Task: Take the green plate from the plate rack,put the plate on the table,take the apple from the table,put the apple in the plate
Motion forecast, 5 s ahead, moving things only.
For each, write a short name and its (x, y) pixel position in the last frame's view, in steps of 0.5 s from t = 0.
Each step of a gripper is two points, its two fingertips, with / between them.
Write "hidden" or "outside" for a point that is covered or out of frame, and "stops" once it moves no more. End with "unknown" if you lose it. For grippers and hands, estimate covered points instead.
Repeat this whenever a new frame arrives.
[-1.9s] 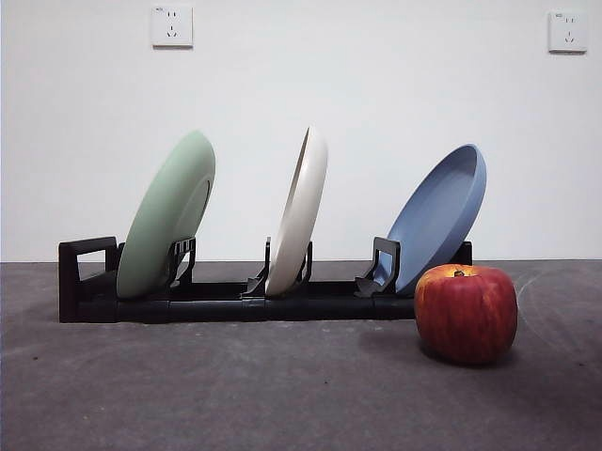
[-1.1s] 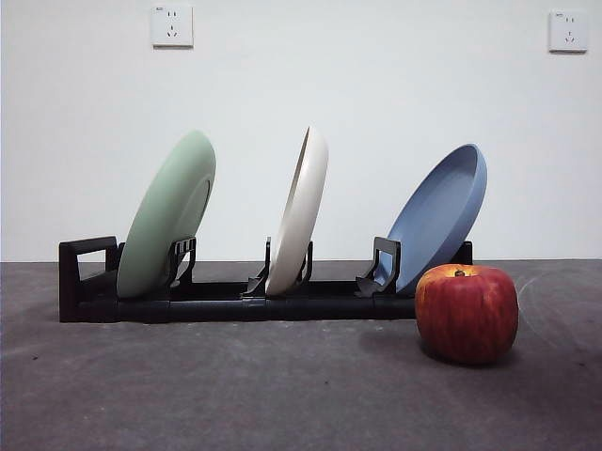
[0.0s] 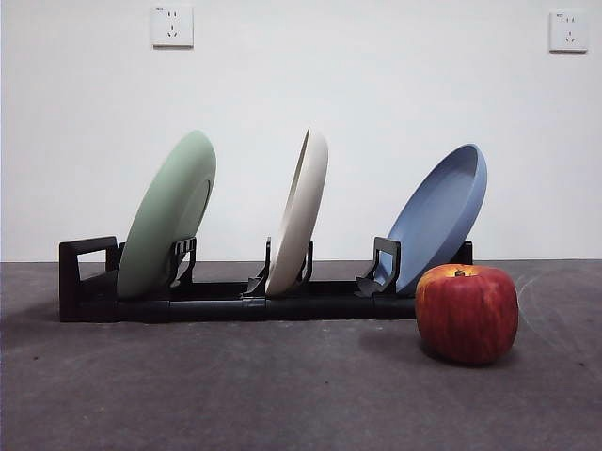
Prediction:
green plate: (167, 214) (167, 214) (167, 214) (167, 214) (167, 214) (167, 214) (170, 213) (196, 144) (158, 0) (39, 4) hidden
black plate rack: (265, 289) (265, 289) (265, 289) (265, 289) (265, 289) (265, 289) (266, 289) (281, 289) stops
left gripper: outside outside (179, 58)/(248, 26) (161, 129)/(232, 110) (156, 146)/(225, 123) (175, 162)/(230, 144) (199, 160)/(220, 155) (212, 87)/(227, 85) outside outside outside

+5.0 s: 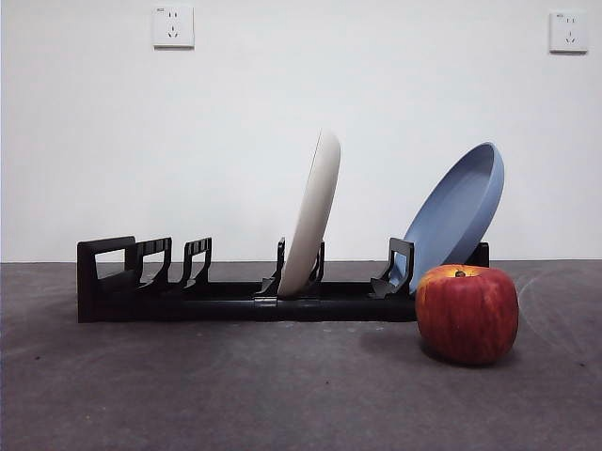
green plate: hidden (103, 103) (142, 265) (174, 348) (183, 363) stops
left gripper: outside (150, 33)/(166, 45) (197, 242)/(216, 261) (257, 352)/(285, 373) (231, 403)/(287, 436) (242, 231)/(305, 219) outside outside outside outside outside
right gripper: outside outside outside outside outside outside outside (450, 69)/(540, 112) (424, 191)/(520, 212) (401, 275)/(496, 280) (408, 301)/(492, 297)

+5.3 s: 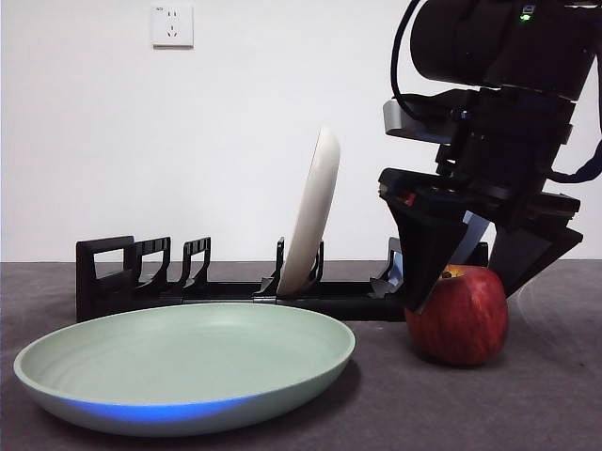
red apple: (457, 315) (450, 265) (273, 121) (193, 165) (195, 288) (192, 324) (191, 323) stops
right gripper: (414, 311)/(491, 303) (406, 256)/(489, 246) (227, 92)/(324, 126) (139, 141)/(247, 166) (141, 279)/(245, 268) (139, 320)/(241, 298) (136, 326)/(243, 308) (139, 347)/(259, 329) (151, 272)/(274, 270) (164, 87)/(278, 125) outside

